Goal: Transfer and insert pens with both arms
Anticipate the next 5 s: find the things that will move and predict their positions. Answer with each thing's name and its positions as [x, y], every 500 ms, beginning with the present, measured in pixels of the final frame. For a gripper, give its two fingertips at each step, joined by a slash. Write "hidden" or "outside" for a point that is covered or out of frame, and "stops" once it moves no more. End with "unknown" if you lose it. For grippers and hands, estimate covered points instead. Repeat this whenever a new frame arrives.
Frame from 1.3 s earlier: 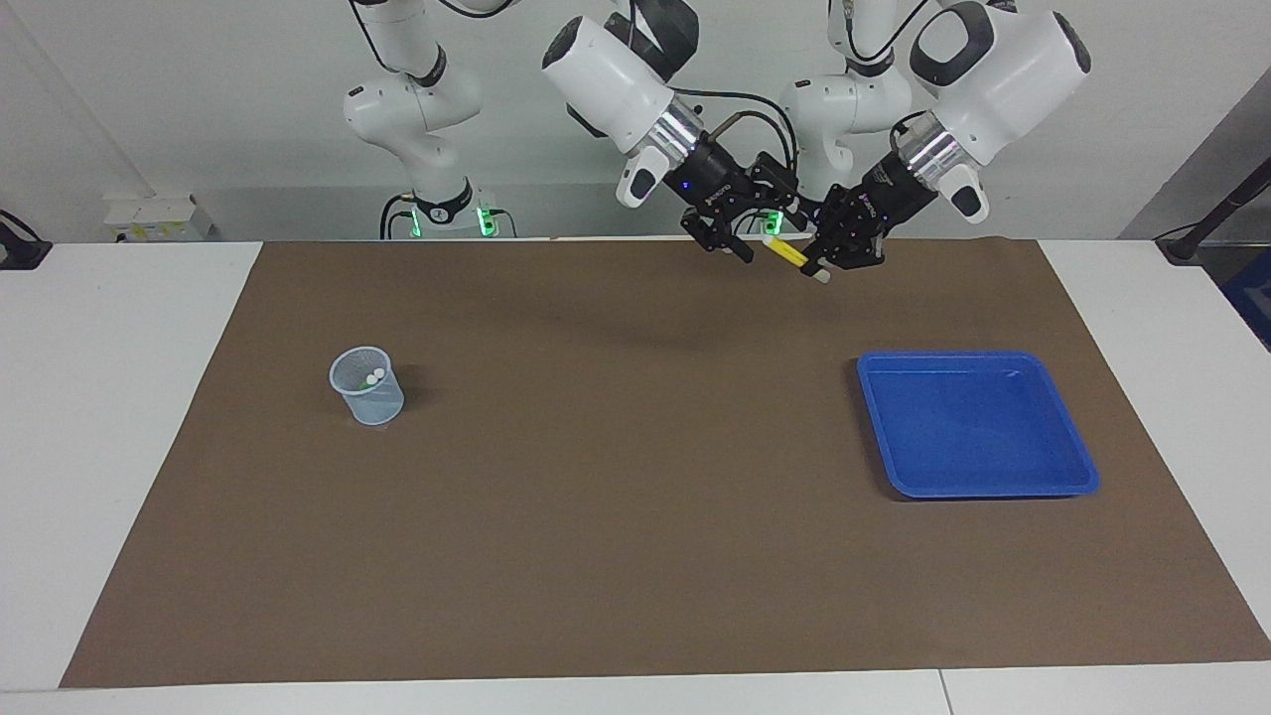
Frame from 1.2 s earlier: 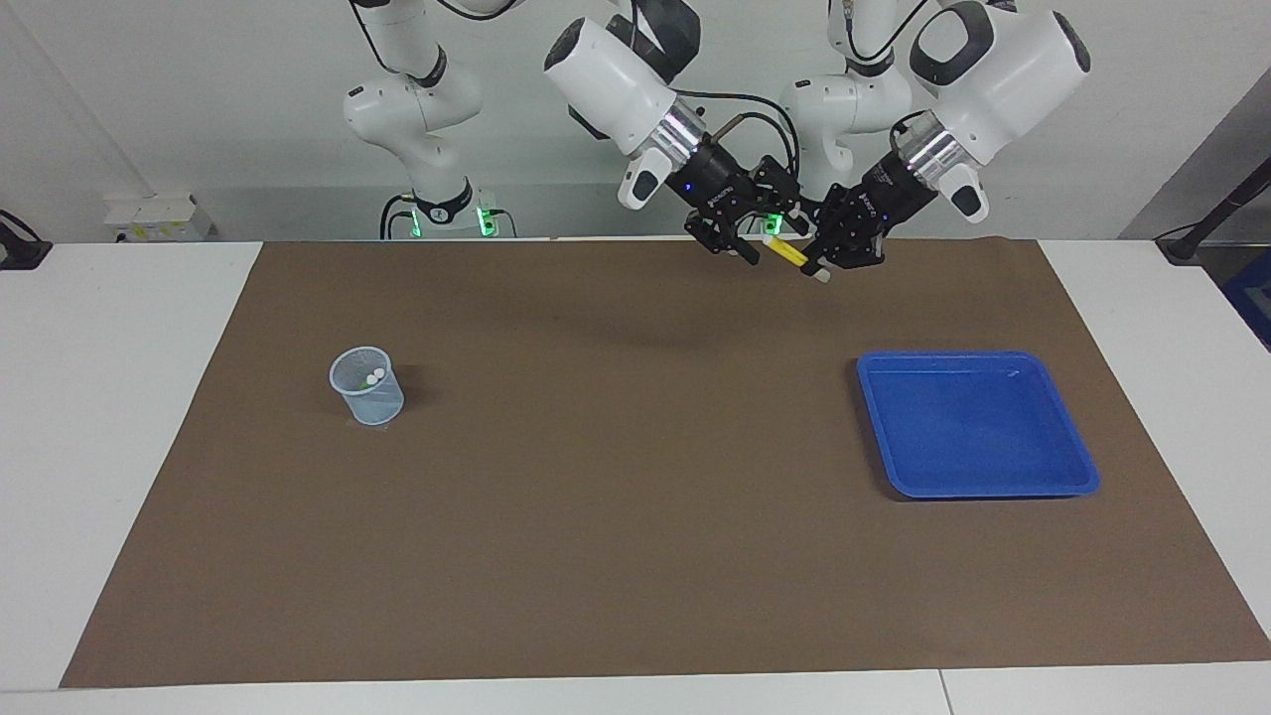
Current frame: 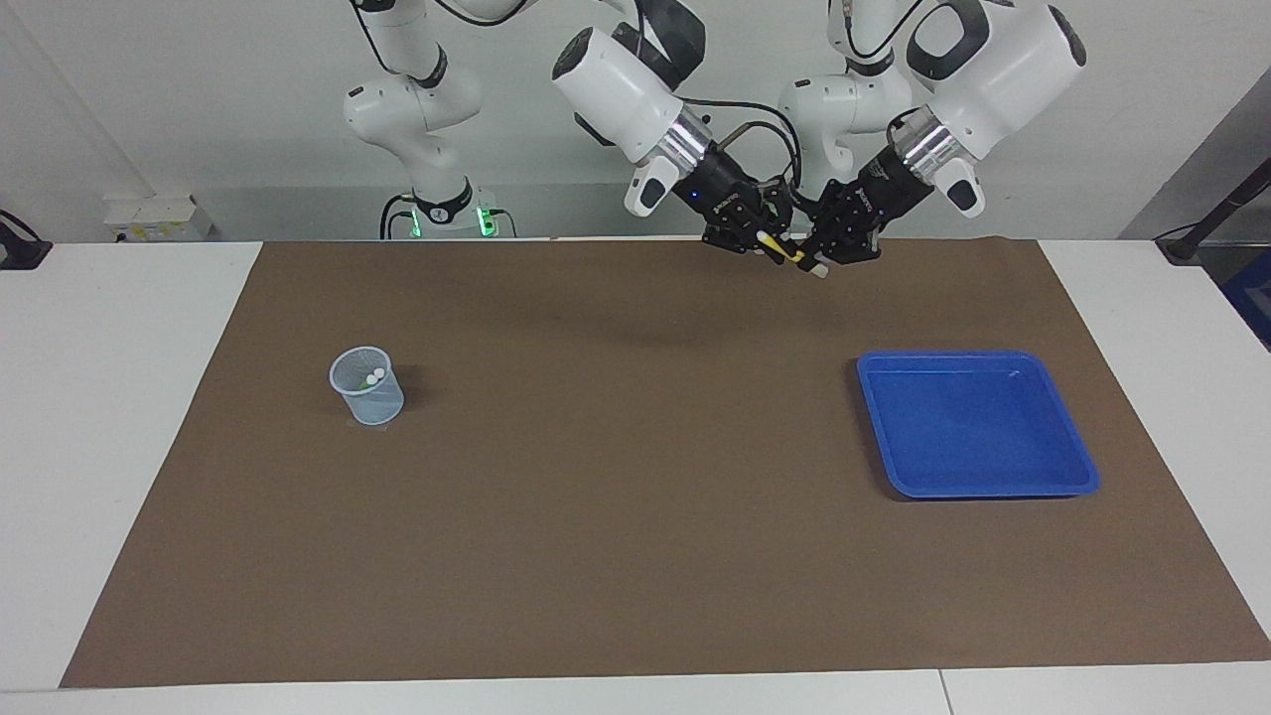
yellow pen: [792, 254] [790, 256] [766, 271] [669, 291] [521, 308] [411, 323] [383, 339] [381, 351] [381, 361] [373, 377] [373, 380]
robot's left gripper: [804, 268]/[800, 259] [805, 270]/[799, 257] [807, 273]/[798, 249] [839, 257]/[856, 248] [879, 248]/[928, 245] [930, 250]/[983, 244] [951, 251]/[1004, 244] [958, 249]/[1012, 242] [980, 244]/[1045, 234] [978, 256]/[1044, 246] [962, 255]/[1029, 247]
robot's right gripper: [786, 259]/[796, 253] [786, 260]/[796, 254] [769, 272]/[780, 266] [671, 304]/[682, 299] [522, 315]/[532, 309] [398, 333]/[408, 326] [380, 348]/[388, 340] [386, 356]/[394, 348] [381, 364]/[392, 352] [365, 373]/[405, 332] [353, 358]/[398, 318]

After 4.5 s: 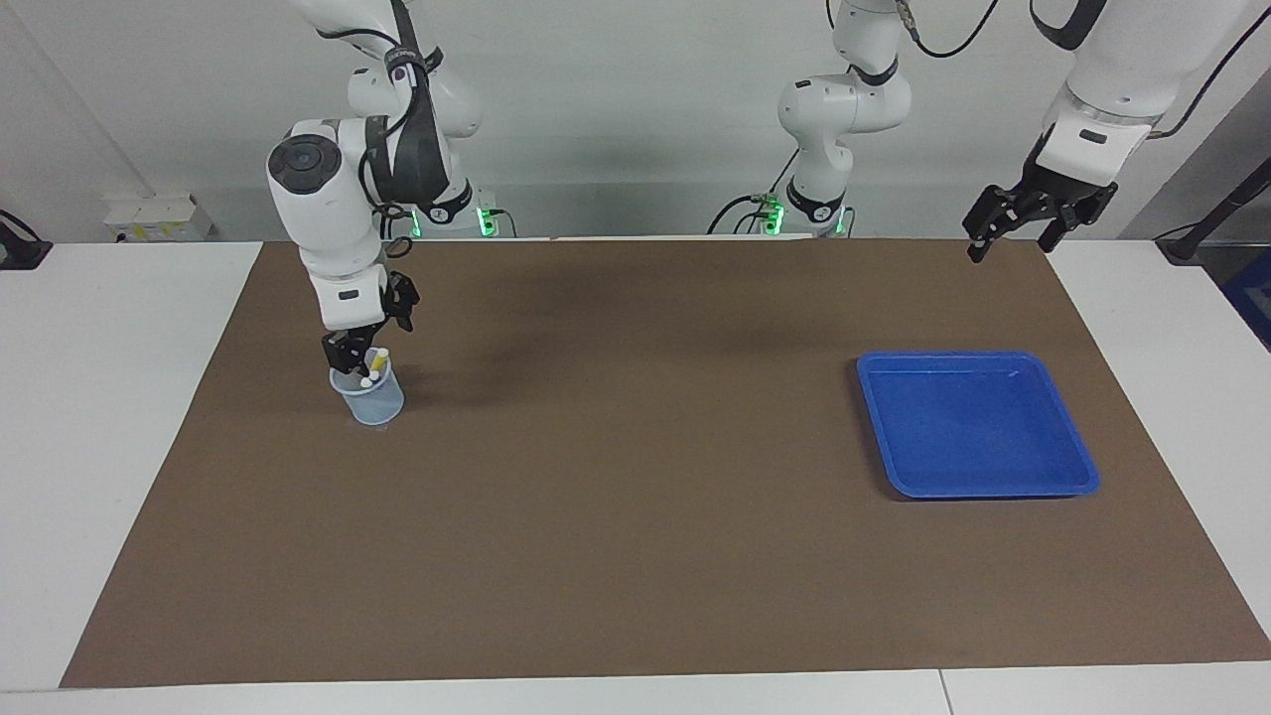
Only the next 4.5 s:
robot's left gripper: [979, 256]/[1044, 246] [962, 255]/[1029, 247] [957, 268]/[1023, 260] [955, 273]/[1021, 266] [963, 271]/[1027, 262] [965, 269]/[1030, 260] [962, 269]/[1027, 260] stops
robot's right gripper: [366, 373]/[405, 333] [353, 358]/[399, 318] [340, 338]/[395, 301] [345, 308]/[411, 282] [339, 315]/[407, 291] [346, 309]/[412, 284] [316, 305]/[385, 284] [316, 303]/[387, 282] [286, 301]/[358, 283] [286, 300]/[357, 283]

